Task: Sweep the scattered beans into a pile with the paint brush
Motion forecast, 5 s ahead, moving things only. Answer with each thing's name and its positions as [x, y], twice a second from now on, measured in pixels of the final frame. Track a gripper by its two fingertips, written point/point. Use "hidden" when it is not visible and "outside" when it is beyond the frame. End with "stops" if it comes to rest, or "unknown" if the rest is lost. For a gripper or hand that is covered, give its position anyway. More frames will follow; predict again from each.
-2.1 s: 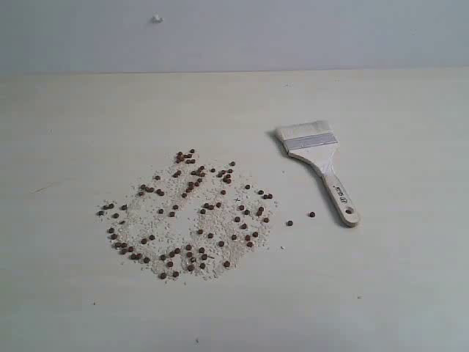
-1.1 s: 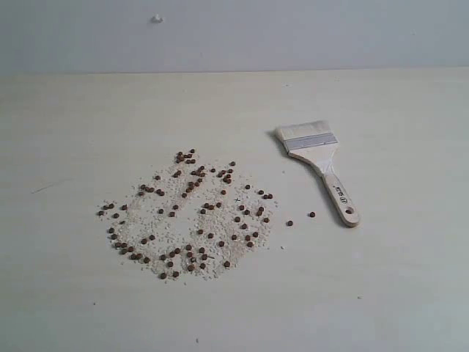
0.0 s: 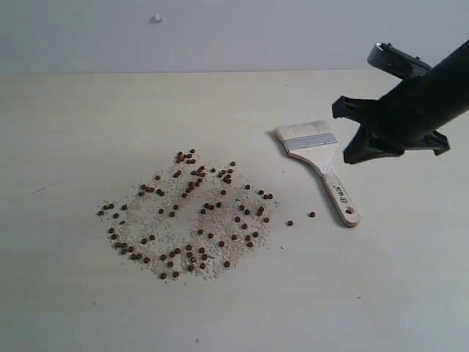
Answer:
white paint brush: [320, 163] [320, 163] [320, 163] [320, 163] [320, 163] [320, 163] [319, 163] [316, 162] [312, 151] [306, 142] [299, 130]
robot's right gripper: [349, 163]/[349, 163] [357, 155]/[357, 155] [333, 197]/[364, 193] [320, 193]/[352, 186] [322, 206]/[353, 198] [322, 210]/[351, 204] [330, 218]/[354, 212] [333, 218]/[353, 213] [326, 190]/[346, 186] [326, 166]/[346, 160] [322, 130]/[343, 124]

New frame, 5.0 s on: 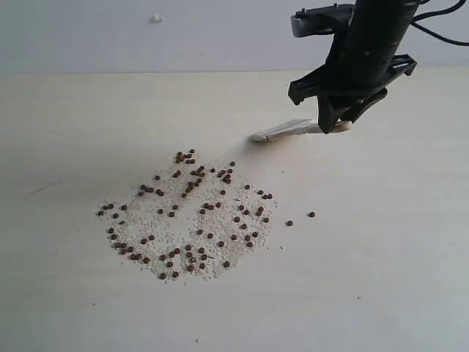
white paint brush: [299, 130] [298, 130] [297, 131] [291, 128] [284, 127] [279, 127] [280, 125] [281, 110] [294, 79] [281, 68] [267, 72]
robot's left gripper: outside outside [94, 102]/[94, 102] [193, 83]/[215, 114] [250, 111]/[262, 156] [251, 121]/[266, 158] [263, 138]/[269, 151] [268, 132]/[271, 139] [294, 94]/[297, 101] [292, 90]/[295, 96] [239, 79]/[241, 83]
robot's right gripper: [322, 130]/[343, 124] [322, 124]/[342, 119] [319, 125]/[340, 120] [315, 125]/[335, 120] [298, 102]/[318, 99] [297, 102]/[317, 99] [292, 92]/[312, 90] outside outside outside [311, 30]/[351, 3]

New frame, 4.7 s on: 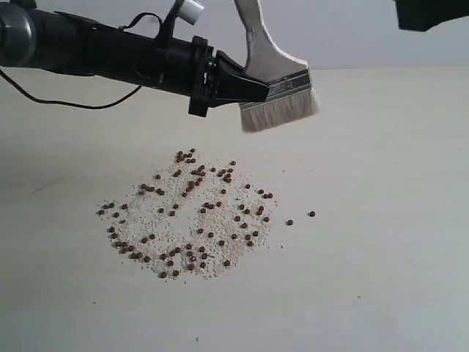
white paint brush: [270, 66] [266, 76] [262, 86] [262, 93] [264, 96] [267, 92] [268, 88] [263, 101] [259, 100] [256, 101] [252, 100]
robot's left gripper: [274, 87]/[276, 93] [239, 79]/[241, 84] [242, 98]/[244, 103] [265, 122]/[266, 128] [265, 122]/[266, 128] [268, 116]/[269, 122] [270, 111]/[272, 117] [263, 127]/[264, 133] [260, 125]/[260, 131] [256, 128]/[257, 134] [260, 114]/[263, 133]
robot's right gripper: outside outside [276, 18]/[287, 6] [239, 46]/[248, 29] [235, 48]/[238, 43] [233, 36]/[237, 32] [232, 24]/[237, 21] [231, 32]/[237, 27] [239, 56]/[244, 51] [237, 55]/[240, 53] [231, 56]/[233, 54]

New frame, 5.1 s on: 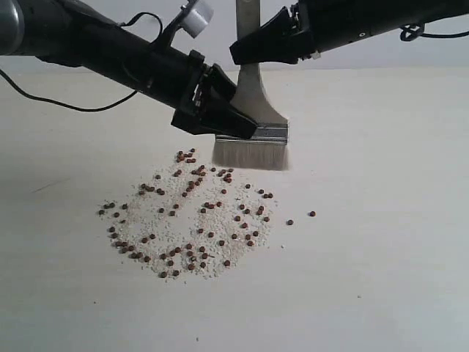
white paint brush: [251, 100] [277, 61] [297, 44] [310, 59] [284, 55] [324, 28] [346, 90] [359, 176] [315, 177] [270, 177] [237, 172]
robot's left gripper: [257, 109]/[261, 134] [161, 57]/[164, 60] [102, 37]/[102, 37] outside outside outside outside stops
robot's right gripper: [232, 55]/[234, 53] [265, 5]/[269, 1] outside outside [259, 24]/[262, 19] outside [379, 31]/[390, 29] [347, 129]/[357, 127] [318, 147]/[328, 146] [262, 133]/[271, 133] [227, 128]/[236, 128]

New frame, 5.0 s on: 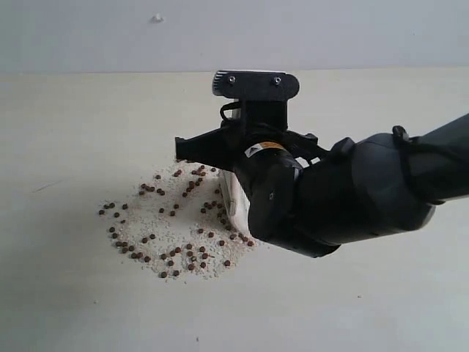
white paint brush: [237, 172] [260, 106] [222, 125] [216, 135] [200, 119] [154, 134] [162, 142] [169, 151] [162, 136] [154, 120] [154, 143]
brown beans and white grains: [182, 218] [180, 219] [180, 219] [179, 220] [178, 221] [178, 221] [178, 224] [178, 226] [178, 229] [178, 232] [178, 234]
robot's right gripper: [227, 128]/[236, 128] [242, 72]/[252, 68] [200, 104]/[206, 97] [190, 124]/[196, 119] [198, 74]/[205, 68] [123, 129]/[124, 120] [153, 124]/[152, 116] [149, 147]/[149, 140] [141, 133]/[142, 126] [133, 104]/[133, 95] [136, 135]/[136, 128]

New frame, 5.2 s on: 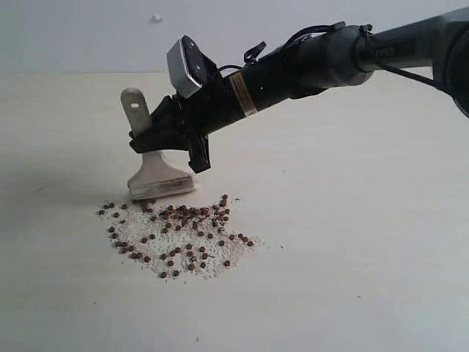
white paint brush: [155, 155] [132, 154] [110, 152] [95, 153] [110, 166] [129, 175] [135, 168] [102, 154] [82, 209] [133, 202] hidden
brown beans and white grains: [178, 235] [178, 235] [178, 235] [179, 235] [181, 235] [185, 236] [189, 236] [190, 236] [190, 236] [198, 235] [198, 235]
robot's right gripper: [132, 146]/[132, 139] [126, 110]/[126, 103] [79, 6]/[89, 4] [91, 111]/[102, 112] [92, 131]/[102, 133] [140, 133]/[149, 134] [149, 132]/[158, 133] [96, 94]/[107, 94] [68, 166]/[80, 164] [122, 160]/[132, 158] [55, 128]/[66, 119]

